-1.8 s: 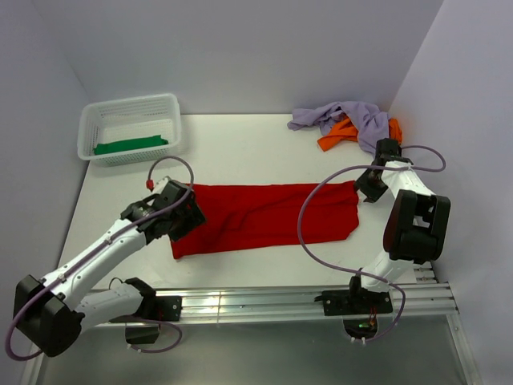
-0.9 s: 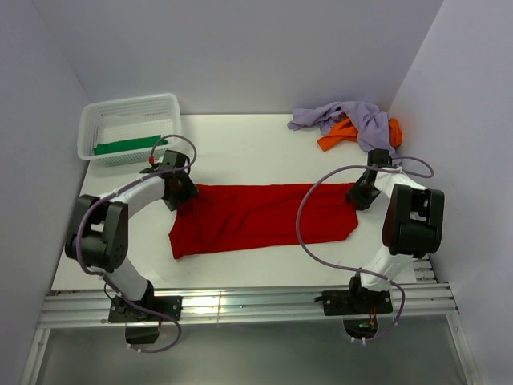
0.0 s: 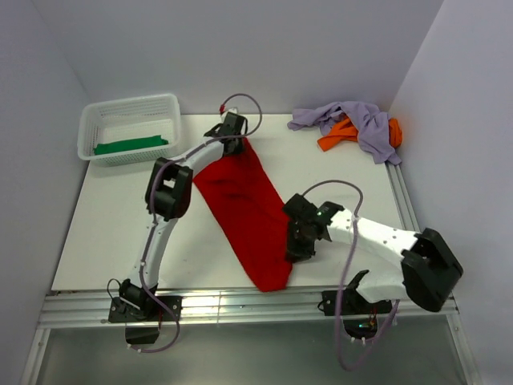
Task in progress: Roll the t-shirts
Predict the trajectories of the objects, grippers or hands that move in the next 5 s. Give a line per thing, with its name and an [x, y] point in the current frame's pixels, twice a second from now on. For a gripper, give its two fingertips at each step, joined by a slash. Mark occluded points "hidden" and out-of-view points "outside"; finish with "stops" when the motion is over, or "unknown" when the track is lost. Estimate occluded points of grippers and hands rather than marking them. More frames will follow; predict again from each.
red t-shirt: [248, 210] [249, 213] [249, 213] [249, 213] [249, 206] [247, 197] stops
robot's left gripper: [238, 151]/[238, 151] [238, 128]/[253, 126] [201, 177]/[216, 171] [205, 175]/[219, 169] [207, 159]/[216, 154] [210, 147]/[221, 141] [215, 142]/[224, 136] [226, 157]/[233, 153] [225, 160]/[232, 156] [228, 161]/[234, 157] [228, 163]/[233, 161]
robot's right gripper: [286, 258]/[293, 260] [283, 215]/[299, 220] [269, 153]/[280, 157] [263, 154]/[272, 158] [261, 146]/[261, 146] [278, 131]/[284, 137] [269, 130]/[269, 130] [253, 144]/[253, 144] [255, 155]/[255, 155] stops

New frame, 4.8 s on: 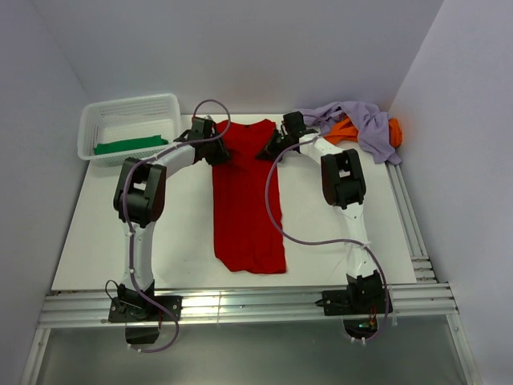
robot's left gripper: [227, 161]/[233, 158] [230, 162]/[230, 162] [226, 162]/[226, 162] [223, 173]/[228, 171] [208, 164]/[224, 156] [207, 222]/[225, 215] [217, 263]/[235, 256] [215, 270]/[232, 264] [216, 261]/[227, 255] [226, 255]/[226, 255] [225, 258]/[225, 258]
robot's right gripper: [256, 158]/[256, 158] [256, 158]/[256, 158] [256, 158]/[256, 158] [256, 158]/[256, 158] [256, 144]/[265, 151] [280, 203]/[291, 208] [285, 267]/[295, 271] [279, 267]/[289, 272] [277, 265]/[285, 269] [280, 266]/[280, 266] [275, 259]/[275, 259]

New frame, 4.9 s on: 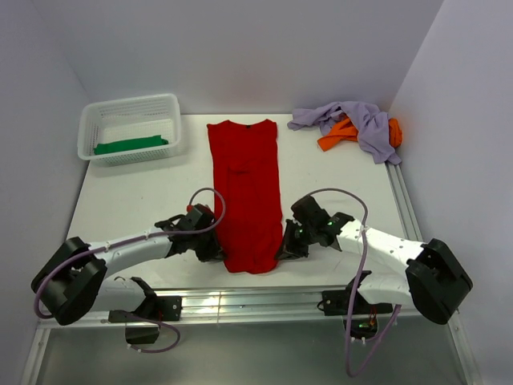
robot's left gripper: [226, 257]/[226, 257] [219, 263]/[226, 260] [210, 218]/[221, 212] [231, 161]/[239, 155] [236, 169]/[244, 164] [237, 169]/[245, 164] [238, 168]/[245, 163] [238, 168]/[246, 163] [233, 157]/[248, 147] [212, 180]/[230, 170] [210, 198]/[228, 188]
robot's right gripper: [275, 258]/[275, 258] [282, 266]/[294, 269] [262, 256]/[269, 256] [248, 260]/[254, 260] [251, 266]/[258, 265] [257, 268]/[260, 267] [253, 271]/[253, 271] [249, 274]/[257, 272] [260, 257]/[271, 257] [253, 254]/[263, 254] [224, 269]/[234, 266]

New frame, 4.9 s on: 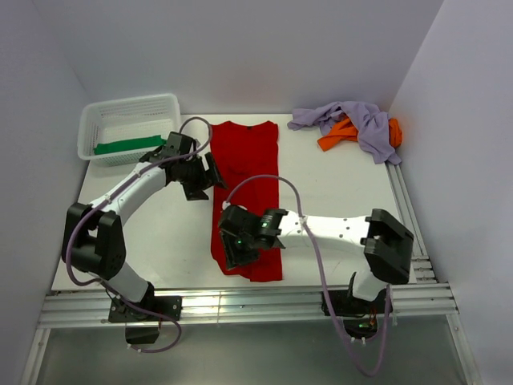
robot's left gripper: [209, 197]/[227, 187] [217, 192]/[234, 183] [219, 182]/[234, 172] [220, 175]/[234, 165] [219, 176]/[234, 166] [218, 182]/[232, 172] [216, 180]/[231, 170] [218, 185]/[234, 175] [219, 184]/[234, 175] [220, 186]/[236, 177] [224, 198]/[239, 190]
robot's right gripper: [227, 268]/[238, 265] [223, 280]/[236, 278] [206, 264]/[219, 272] [220, 269]/[230, 278] [224, 270]/[231, 276] [227, 264]/[227, 264] [235, 237]/[235, 237] [235, 227]/[242, 231] [230, 235]/[238, 237] [227, 242]/[235, 243] [227, 246]/[233, 246]

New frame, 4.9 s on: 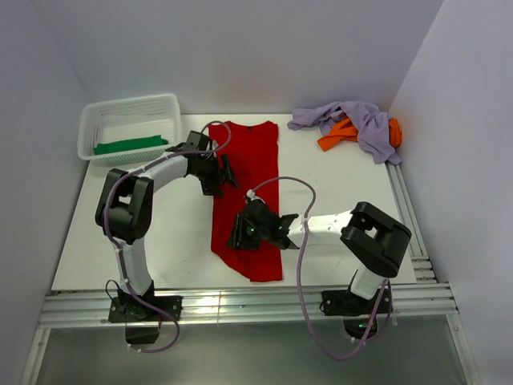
robot's left gripper: [224, 194]/[239, 186] [226, 201]/[240, 193] [226, 201]/[241, 193] [227, 201]/[242, 193] [227, 201]/[242, 193] [226, 201]/[242, 193] [208, 212]/[227, 204] [203, 269]/[221, 260] [210, 272]/[223, 265] [212, 276]/[222, 270] [215, 277]/[219, 275]
robot's right gripper: [226, 245]/[233, 245] [227, 249]/[227, 249] [215, 270]/[215, 270] [208, 275]/[219, 274] [224, 261]/[224, 261] [226, 277]/[229, 277] [264, 268]/[274, 271] [282, 279]/[293, 283] [281, 275]/[292, 279] [278, 275]/[288, 278] [278, 277]/[280, 278]

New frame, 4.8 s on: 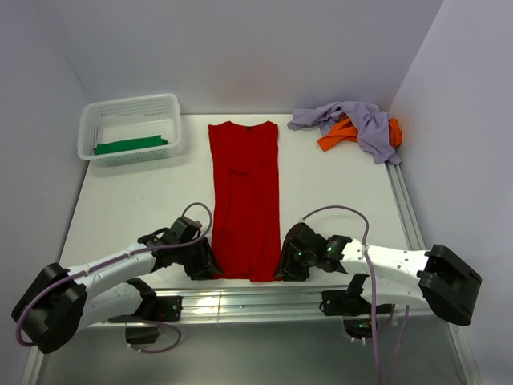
red t-shirt: [246, 202] [246, 202] [245, 196] [245, 186] [245, 181] stops
robot's left gripper: [214, 276]/[222, 272] [216, 277]/[216, 277] [225, 255]/[225, 255] [221, 227]/[221, 227] [218, 217]/[218, 217] [222, 213]/[222, 213] [215, 215]/[223, 204] [214, 200]/[222, 186] [206, 194]/[216, 181] [199, 230]/[205, 224] [199, 231]/[204, 226]
robot's right gripper: [274, 275]/[283, 278] [279, 277]/[279, 277] [278, 259]/[278, 259] [278, 229]/[278, 229] [275, 212]/[275, 212] [275, 213]/[275, 213] [271, 196]/[279, 201] [277, 210]/[287, 215] [271, 214]/[271, 214] [235, 226]/[235, 226] [223, 199]/[223, 199]

